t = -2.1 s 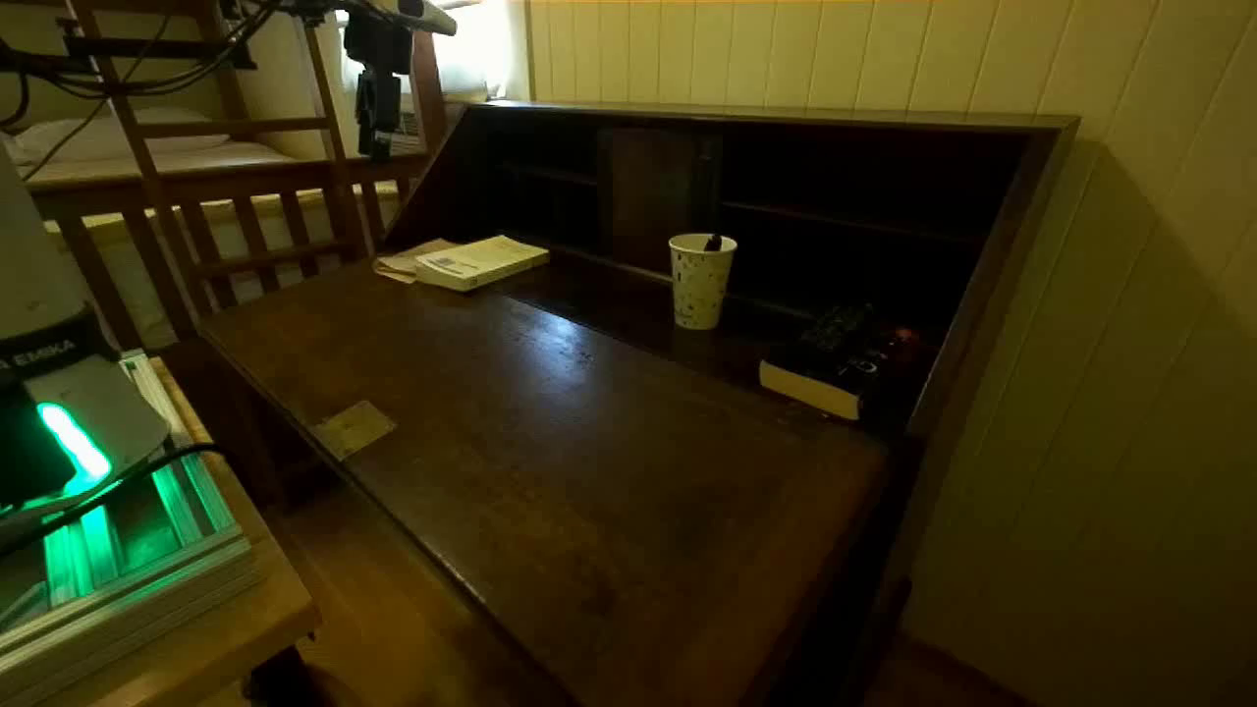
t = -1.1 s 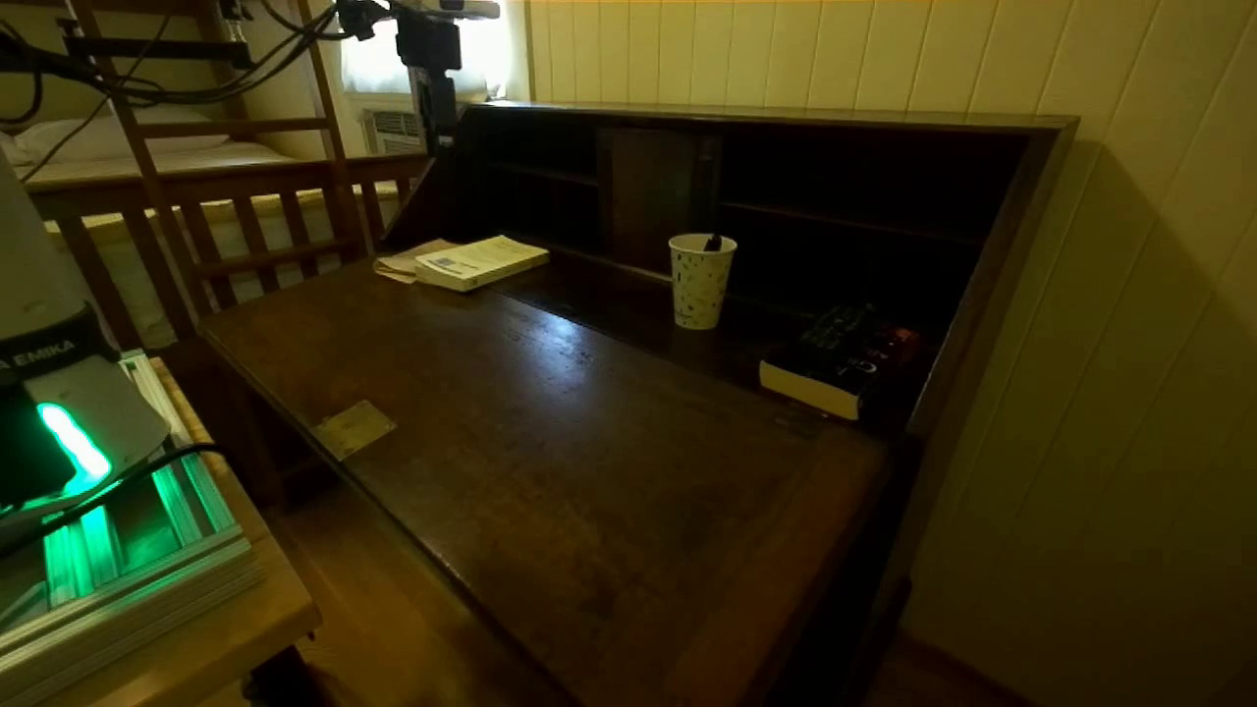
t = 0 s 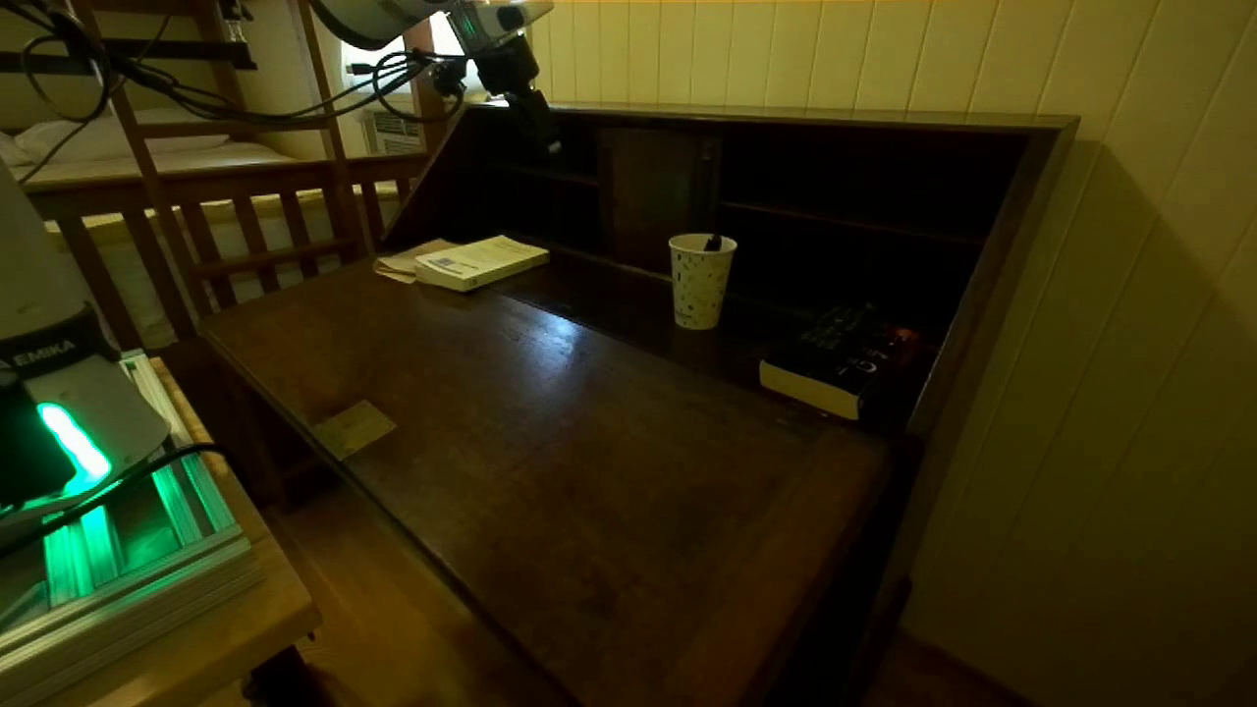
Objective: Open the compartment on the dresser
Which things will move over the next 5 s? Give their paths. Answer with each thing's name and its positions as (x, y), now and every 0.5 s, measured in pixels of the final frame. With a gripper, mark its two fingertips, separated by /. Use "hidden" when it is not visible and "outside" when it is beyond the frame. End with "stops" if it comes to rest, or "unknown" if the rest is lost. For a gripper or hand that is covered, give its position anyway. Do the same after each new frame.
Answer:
gripper: (563, 167)/(548, 158) (575, 165)/(562, 156) (576, 162)/(563, 152) (593, 146)/(578, 138) (602, 151)/(586, 144) (608, 162)/(593, 159) (615, 169)/(601, 167) (619, 175)/(609, 173) stops

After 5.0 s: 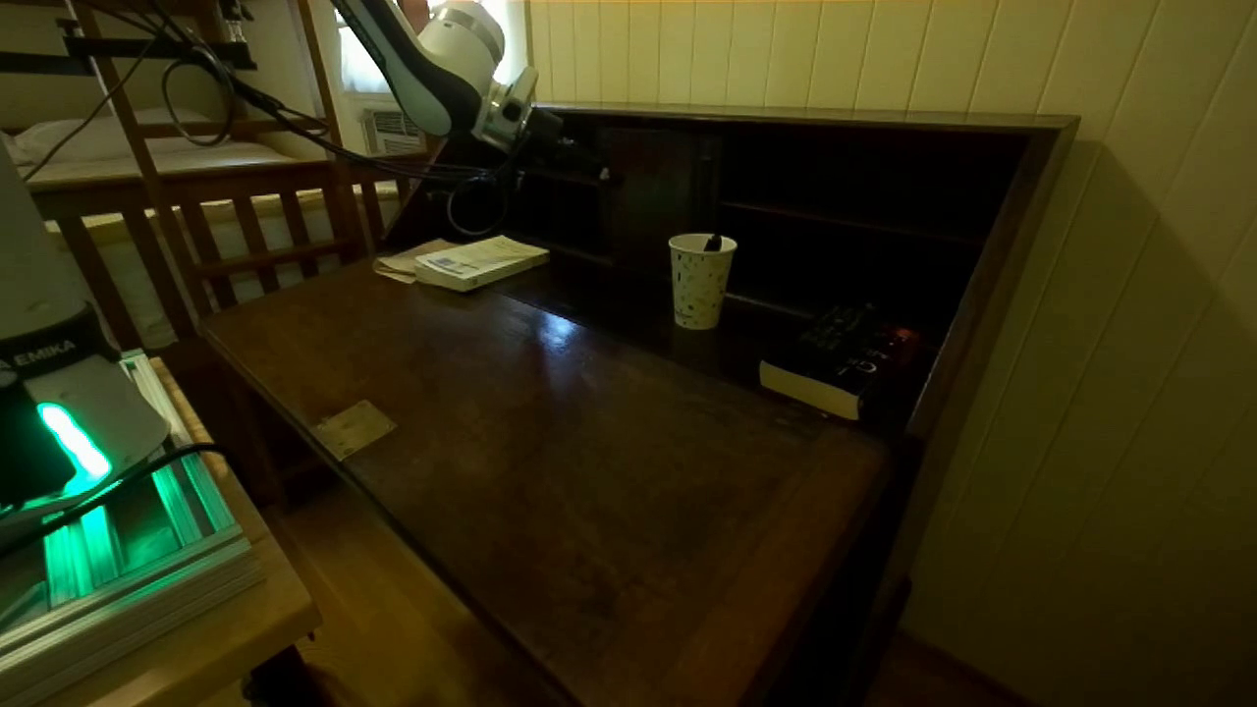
small dark wooden door: (652, 200) (652, 200) (651, 201) (647, 204) (645, 207) (646, 212) (650, 217) (656, 221) stops
gripper: (621, 182)/(616, 174) (625, 180)/(621, 173) (624, 185)/(622, 178) (620, 184)/(620, 179) (612, 192)/(613, 190) (623, 194)/(624, 195) (631, 194)/(630, 201) (637, 193)/(635, 207) (642, 191)/(640, 210) (646, 186)/(644, 208) (646, 174)/(643, 195)

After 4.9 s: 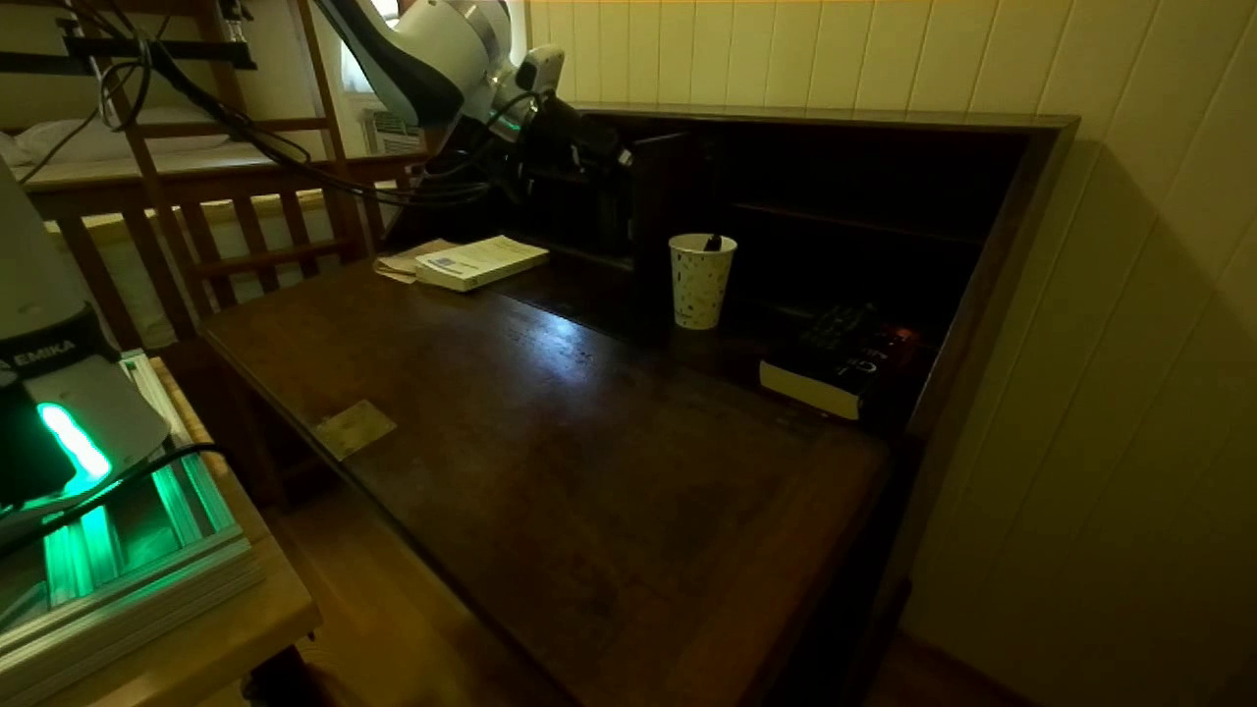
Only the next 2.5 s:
gripper: (647, 176)/(645, 197) (638, 172)/(634, 190) (620, 148)/(616, 169) (599, 129)/(591, 146) (590, 117)/(579, 134) (581, 109)/(564, 121)

